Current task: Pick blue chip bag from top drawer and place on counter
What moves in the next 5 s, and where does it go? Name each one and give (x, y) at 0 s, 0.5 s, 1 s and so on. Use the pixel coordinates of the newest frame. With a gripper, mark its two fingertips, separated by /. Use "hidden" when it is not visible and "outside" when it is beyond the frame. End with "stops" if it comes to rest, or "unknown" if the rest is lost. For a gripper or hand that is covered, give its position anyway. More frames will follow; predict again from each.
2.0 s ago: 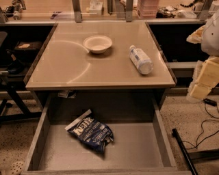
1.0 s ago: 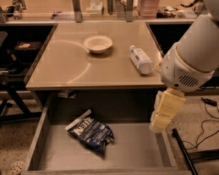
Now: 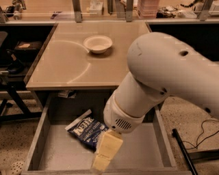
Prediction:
robot gripper: (96, 171)/(107, 110) (87, 172)/(100, 114) (76, 164)/(92, 114) (78, 155)/(93, 111) (81, 152)/(96, 110) (78, 156)/(93, 114) (76, 159)/(90, 118) (76, 159)/(90, 120) (79, 157)/(91, 119) (80, 152)/(90, 122) (82, 147)/(90, 125)

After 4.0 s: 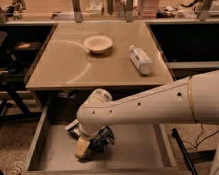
blue chip bag: (90, 131) (90, 132) (90, 133) (91, 134) (93, 134) (102, 128) (109, 120) (110, 116) (108, 109) (104, 100) (97, 87)
robot gripper: (79, 157)/(91, 119) (80, 152)/(90, 122) (82, 147)/(90, 125) (84, 144)/(89, 129) (87, 141)/(90, 132) (94, 133)/(98, 124) (101, 126)/(106, 117) (101, 123)/(106, 113) (99, 116)/(103, 106) (95, 107)/(100, 97) (88, 94)/(93, 85)

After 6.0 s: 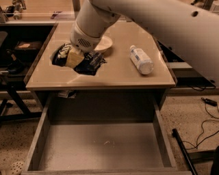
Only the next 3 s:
blue chip bag: (78, 59) (71, 56) (65, 56) (63, 60) (62, 62) (62, 63) (60, 68)
robot gripper: (70, 67)/(75, 57) (64, 63)/(69, 54) (59, 64)/(63, 55) (56, 67)/(61, 59) (55, 69)/(60, 60) (55, 70)/(61, 59) (54, 73)/(63, 53)

